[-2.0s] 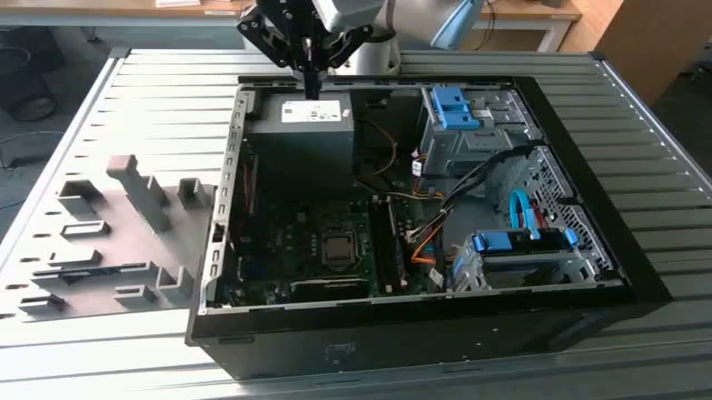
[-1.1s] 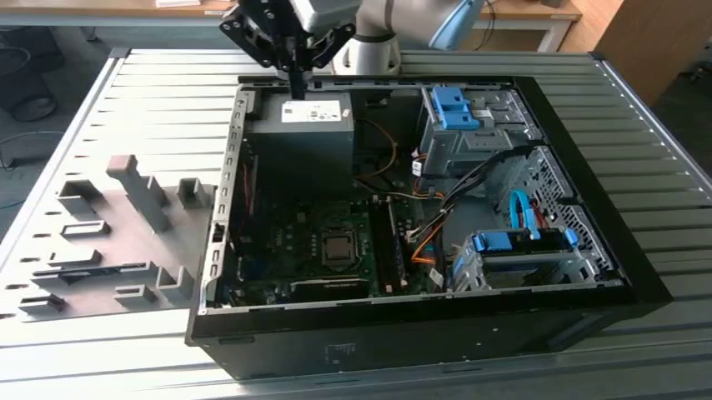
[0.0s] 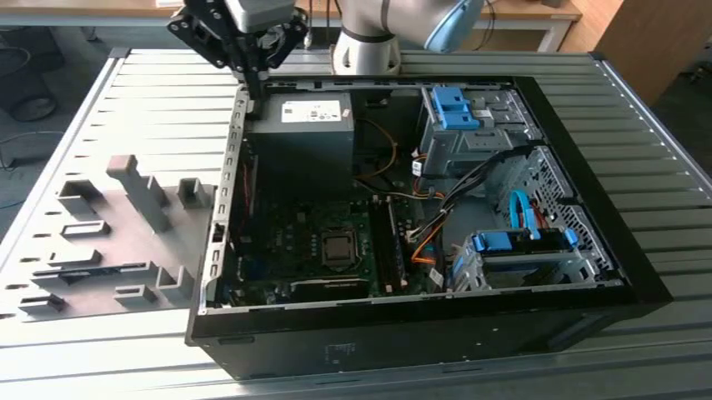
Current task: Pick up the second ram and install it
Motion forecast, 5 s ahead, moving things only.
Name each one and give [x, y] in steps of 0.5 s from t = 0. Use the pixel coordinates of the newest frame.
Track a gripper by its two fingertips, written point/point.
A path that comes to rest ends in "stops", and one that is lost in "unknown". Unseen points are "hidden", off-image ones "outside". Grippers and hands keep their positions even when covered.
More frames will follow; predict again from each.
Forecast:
gripper: [268, 98]/[268, 98] [252, 99]/[252, 99] [240, 99]/[239, 99] [231, 100]/[231, 100] [221, 101]/[221, 101] [207, 101]/[207, 101] [193, 103]/[192, 103] [184, 104]/[184, 104] [177, 105]/[176, 105] [168, 106]/[167, 106] [159, 107]/[159, 107]

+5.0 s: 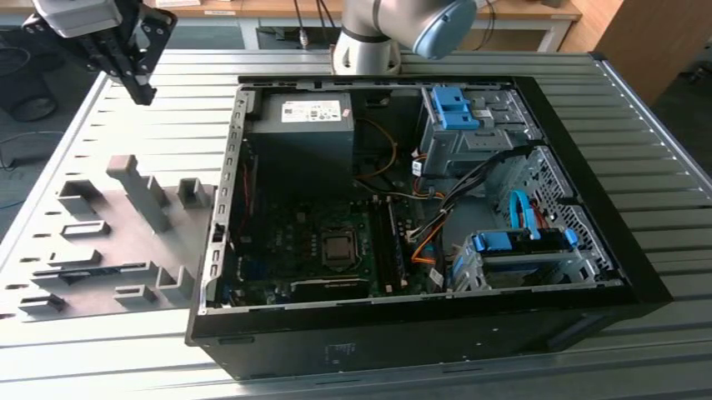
gripper: [159, 107]/[159, 107] [152, 107]/[151, 107] [144, 108]/[144, 108] [139, 109]/[138, 109] [135, 112]/[134, 112] [134, 116]/[134, 116] [134, 121]/[133, 121] [127, 127]/[126, 127] [119, 132]/[119, 132] [110, 136]/[109, 136] [97, 139]/[96, 139]

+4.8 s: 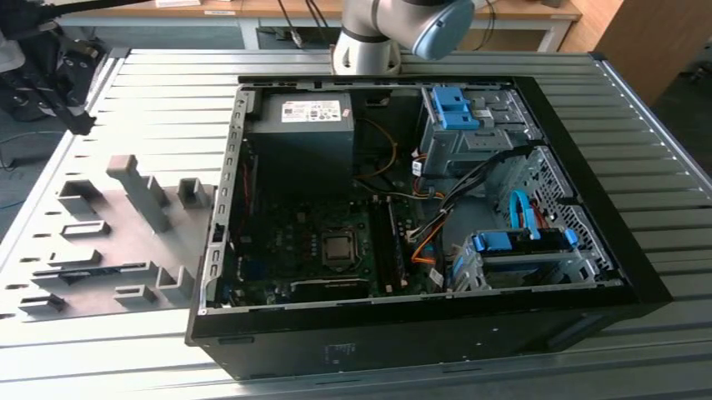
gripper: [102, 138]/[101, 138] [89, 140]/[88, 140] [77, 141]/[76, 142] [67, 143]/[66, 143] [57, 144]/[56, 144] [48, 145]/[48, 145] [40, 147]/[40, 147] [33, 148]/[33, 148] [26, 151]/[25, 151] [21, 159]/[20, 159] [23, 172]/[22, 172]

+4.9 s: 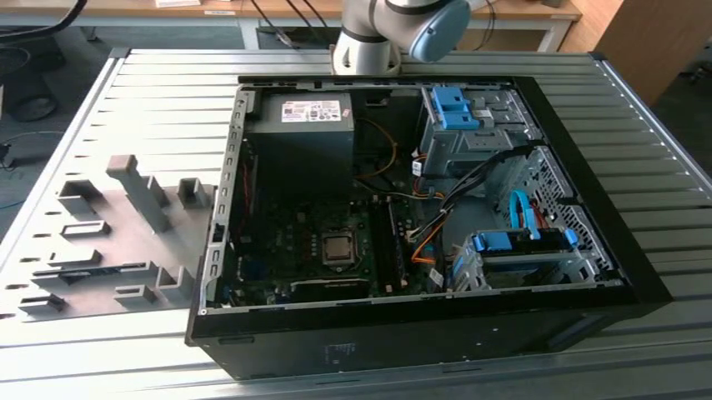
gripper: [22, 170]/[21, 170] [31, 178]/[30, 178] [40, 184]/[40, 184] [41, 184]/[40, 184] [35, 185]/[34, 185] [34, 185]/[34, 185] [35, 186]/[34, 186] [37, 192]/[37, 192] [42, 200]/[42, 200] [44, 205]/[44, 205] [47, 209]/[46, 209]

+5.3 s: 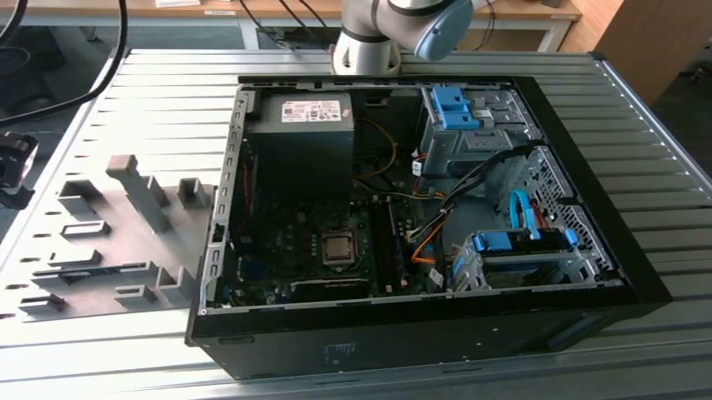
gripper: [48, 212]/[47, 212] [50, 215]/[49, 215] [51, 218]/[51, 218] [53, 221]/[53, 221] [55, 225]/[55, 225] [57, 228]/[56, 228] [57, 236]/[57, 236] [71, 241]/[70, 241] [83, 245]/[82, 245] [90, 251]/[89, 251] [98, 254]/[98, 254]

